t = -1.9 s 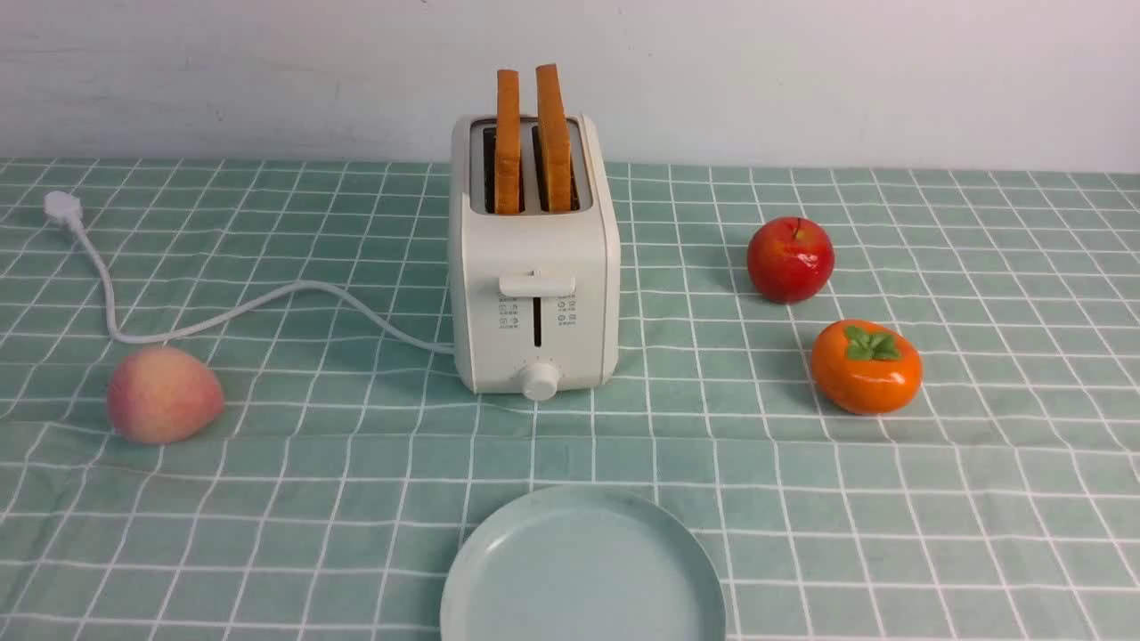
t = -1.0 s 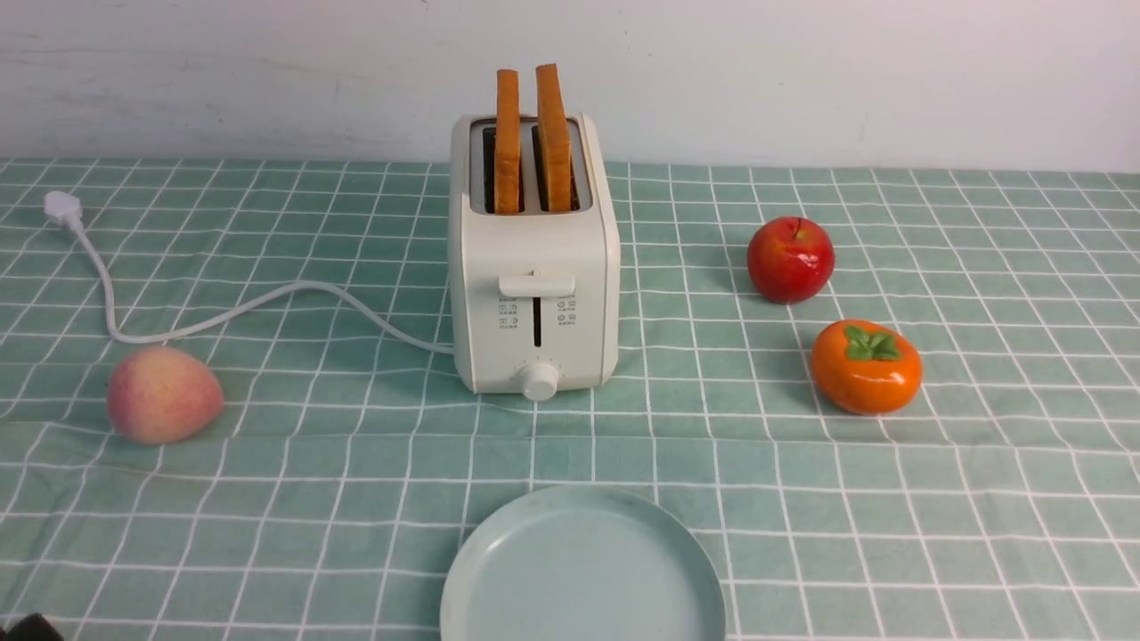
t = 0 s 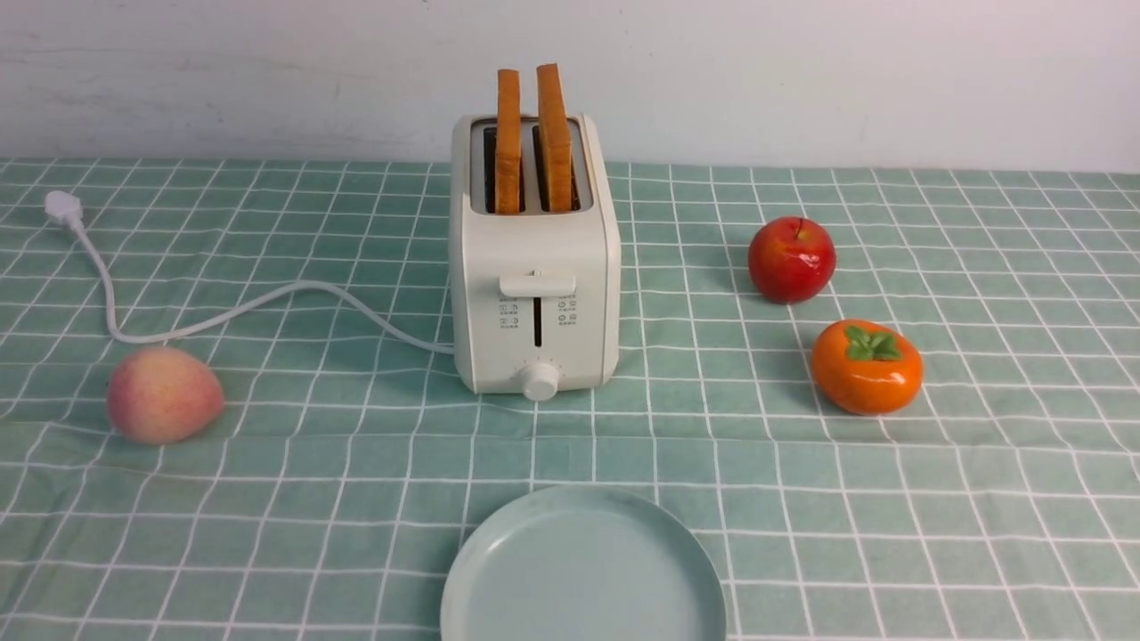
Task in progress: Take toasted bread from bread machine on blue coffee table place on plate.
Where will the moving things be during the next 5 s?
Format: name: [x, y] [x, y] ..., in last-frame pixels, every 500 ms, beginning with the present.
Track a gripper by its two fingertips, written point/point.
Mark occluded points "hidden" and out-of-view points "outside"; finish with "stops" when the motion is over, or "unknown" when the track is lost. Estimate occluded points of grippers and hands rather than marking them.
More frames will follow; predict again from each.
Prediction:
toasted bread slice: [508, 167] [508, 167] [508, 167] [508, 167] [504, 165] [485, 123] [517, 292] [570, 566] [547, 564] [538, 586] [538, 586]
robot's left gripper: outside [196, 414]/[196, 414] [394, 207]/[394, 207] [465, 130]/[512, 127] [487, 163]/[513, 162] [455, 48]/[469, 47] [467, 254]/[481, 253] [511, 538]/[523, 535] [436, 569]/[483, 566] [327, 528]/[333, 529] [151, 517]/[151, 517]
robot's right gripper: outside outside outside [1102, 634]/[1105, 635] [1101, 634]/[1106, 634] [1102, 635]/[1110, 635] [1101, 635]/[1111, 635] [1110, 638]/[1123, 638] [1110, 625]/[1126, 624] [1067, 378]/[1077, 380] [775, 140]/[800, 139]

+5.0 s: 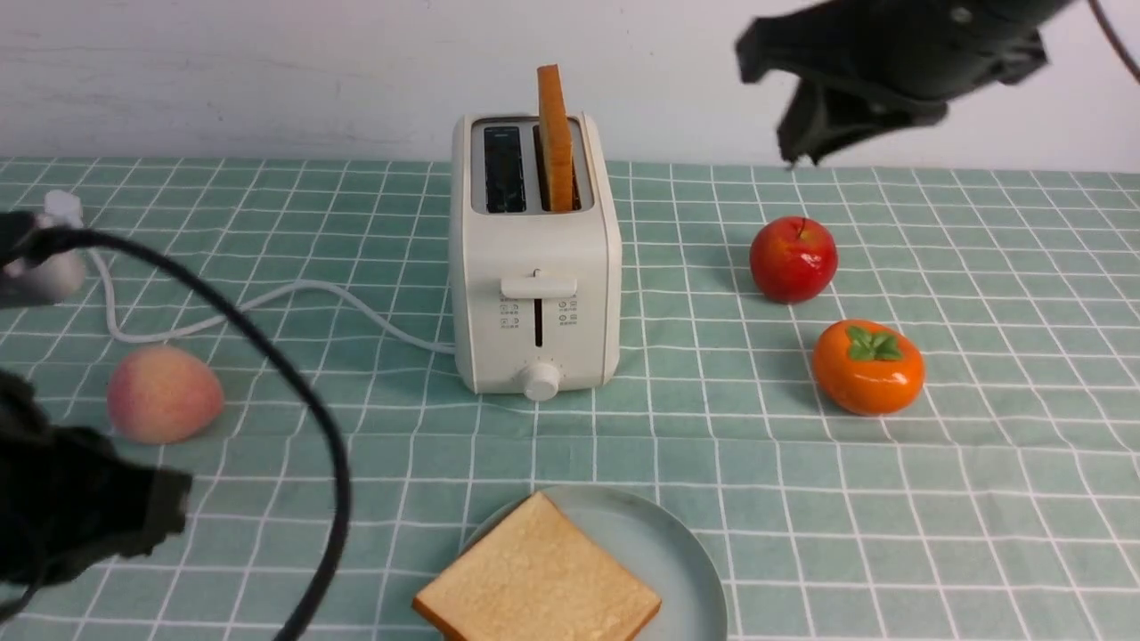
toasted bread slice: [556, 164] [556, 164] [561, 162] hidden [613, 374] [559, 602] [575, 595] [590, 602] stops
robot's left gripper: [151, 517]/[151, 517] outside outside outside outside outside outside outside [82, 626]/[82, 626] [45, 610]/[45, 610] outside
robot's right gripper: [775, 140]/[800, 139] [558, 102]/[630, 102] [543, 151]/[573, 151] outside [651, 305]/[665, 302] [585, 580]/[597, 577] [599, 557]/[650, 532] [907, 148]/[935, 140] outside outside outside

